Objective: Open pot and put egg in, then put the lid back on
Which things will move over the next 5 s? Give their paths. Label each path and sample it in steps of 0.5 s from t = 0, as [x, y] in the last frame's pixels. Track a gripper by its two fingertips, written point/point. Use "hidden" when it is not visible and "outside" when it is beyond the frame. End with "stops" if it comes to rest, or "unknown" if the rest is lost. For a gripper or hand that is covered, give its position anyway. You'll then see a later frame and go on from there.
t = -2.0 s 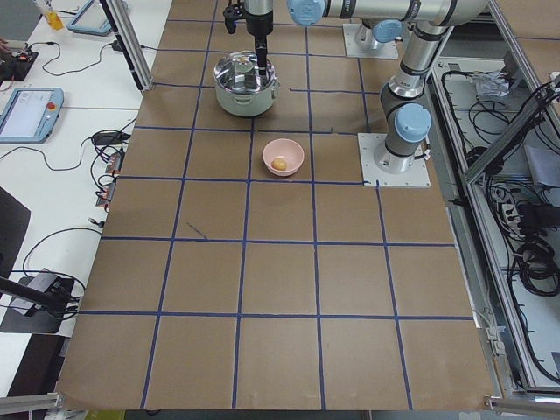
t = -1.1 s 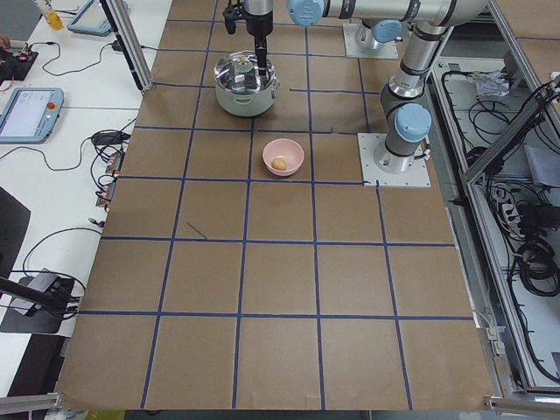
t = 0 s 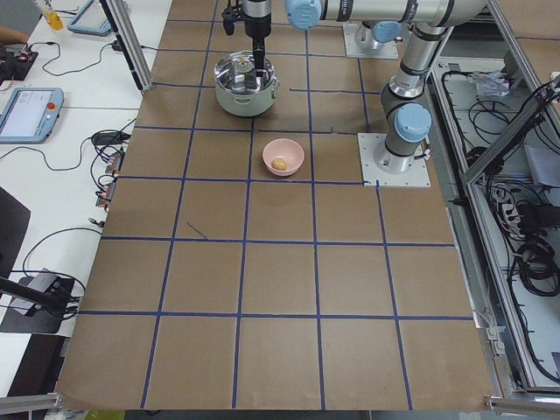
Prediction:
glass pot lid: [244, 71] [244, 71] [244, 71] [244, 71] [244, 71] [244, 71] [244, 71] [244, 71] [246, 58] [249, 44] [256, 23]
robot's left gripper: [260, 78]/[259, 60] [260, 77]/[259, 59] [259, 76]/[258, 58] [254, 76]/[253, 59] [249, 74]/[249, 56] [250, 78]/[249, 60] [250, 84]/[250, 66] [255, 112]/[256, 92] [273, 147]/[272, 126] [280, 160]/[278, 139] [284, 166]/[284, 146]
robot's right gripper: outside outside outside outside [254, 11]/outside [244, 42]/[237, 31] [248, 59]/[240, 48] [247, 69]/[239, 59] [246, 70]/[241, 63] [247, 53]/[242, 47] [257, 4]/outside

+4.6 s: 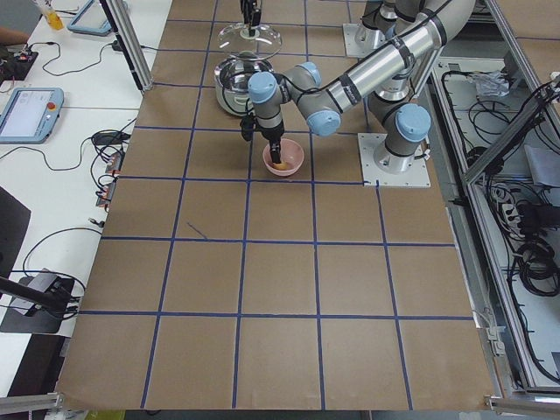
glass pot lid: [249, 40] [259, 16] [265, 0] hidden hidden hidden hidden hidden hidden hidden hidden
brown egg: [279, 164] [279, 164] [279, 164] [279, 164] [280, 164] [280, 163] [280, 163] [280, 162] [280, 162] [280, 162] [268, 139]
robot's left gripper: [279, 163]/[278, 143] [286, 165]/[287, 146] [284, 167]/[287, 148] [281, 169]/[284, 150] [279, 170]/[282, 151] [276, 170]/[279, 154] [275, 169]/[278, 156] [276, 168]/[277, 158] [275, 167]/[277, 158] [273, 165]/[275, 156] [263, 148]/[265, 139]
robot's right gripper: [251, 39]/[246, 33] outside outside outside outside stops

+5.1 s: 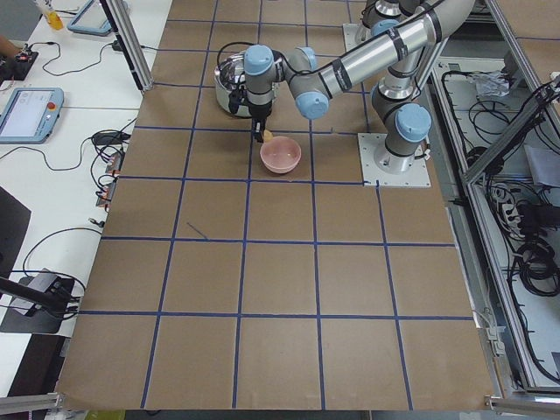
glass pot lid: hidden hidden hidden hidden hidden hidden [241, 39] [243, 57] [245, 68] stops
brown egg: [266, 136] [256, 113] [247, 91] [242, 82] [242, 88] [242, 93] hidden hidden hidden hidden hidden
robot's left gripper: [261, 144]/[263, 135] [246, 102]/[247, 92] [236, 86]/[236, 76] [237, 86]/[238, 77] [233, 86]/[235, 74] [229, 90]/[230, 71] [256, 93]/[258, 74] [256, 85]/[257, 66] stops
robot's right gripper: outside outside outside outside outside outside [242, 30]/[240, 24] [242, 61]/[240, 54] [245, 66]/[242, 58] stops

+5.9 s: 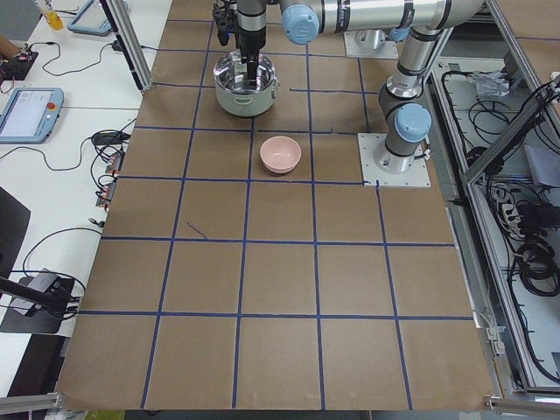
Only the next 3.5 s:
robot's right gripper: [244, 65]/[239, 51] [246, 24]/[243, 11] outside outside stops

